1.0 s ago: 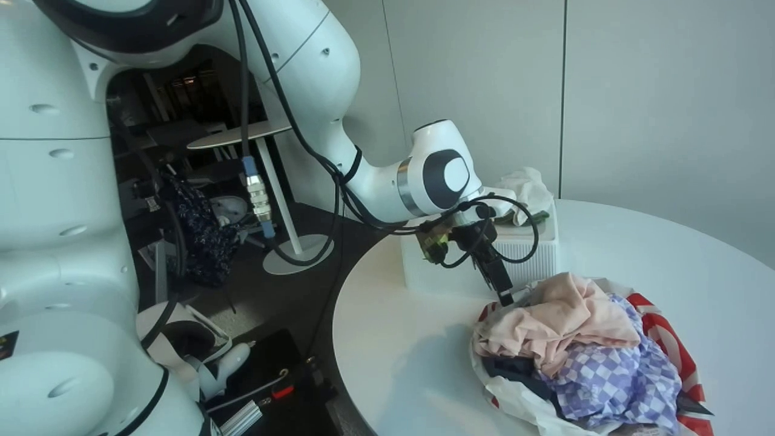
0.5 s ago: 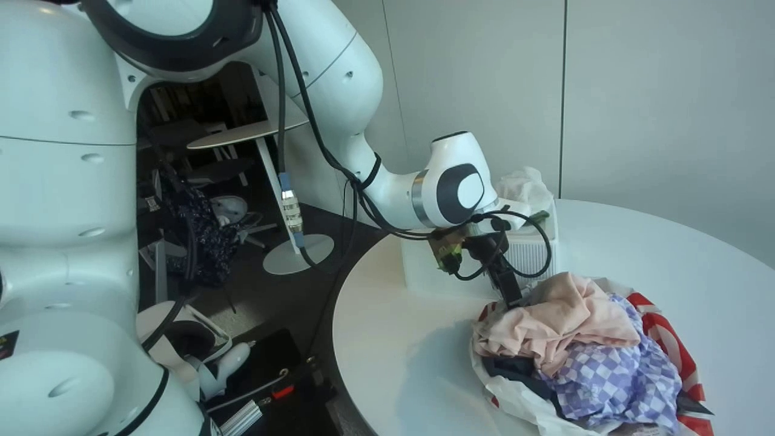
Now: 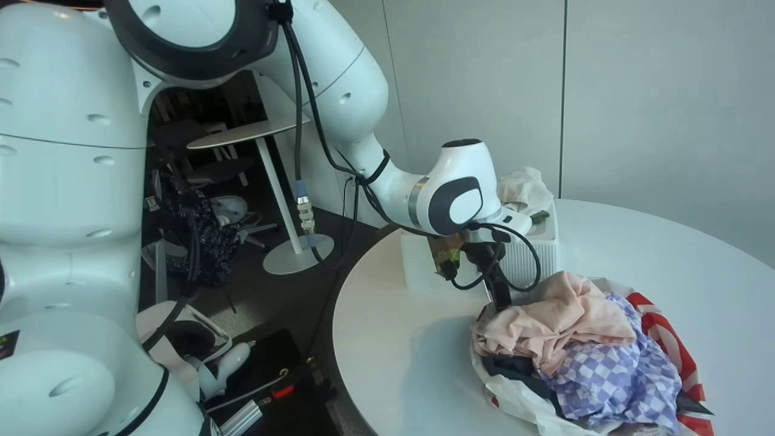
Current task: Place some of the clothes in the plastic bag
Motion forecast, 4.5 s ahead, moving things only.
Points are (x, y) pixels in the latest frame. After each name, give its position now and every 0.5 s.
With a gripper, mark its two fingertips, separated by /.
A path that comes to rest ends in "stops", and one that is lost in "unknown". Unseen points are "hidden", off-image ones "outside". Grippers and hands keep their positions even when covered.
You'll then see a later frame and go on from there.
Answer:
white and red plastic bag: (590, 362) (596, 367) (597, 367) (574, 360) (538, 353) (499, 347) (488, 352) stops
pink cloth: (557, 319) (561, 327) (561, 327) (546, 324) (519, 322) (489, 321) (467, 329) (455, 333) stops
purple checkered cloth: (616, 373) (625, 375) (626, 374) (606, 367) (566, 357) (520, 346) (512, 349) stops
dark cloth: (523, 378) (529, 385) (530, 386) (520, 374) (494, 370) (466, 368) (455, 380) (445, 383) stops
gripper: (503, 315)/(488, 289) (520, 344)/(508, 319) (510, 335)/(506, 327) (474, 304)/(474, 303) (454, 259)/(453, 258) (420, 272)/(420, 272) (403, 303)/(402, 302) (402, 326)/(401, 325) (387, 319)/(378, 309) (394, 271)/(374, 254)

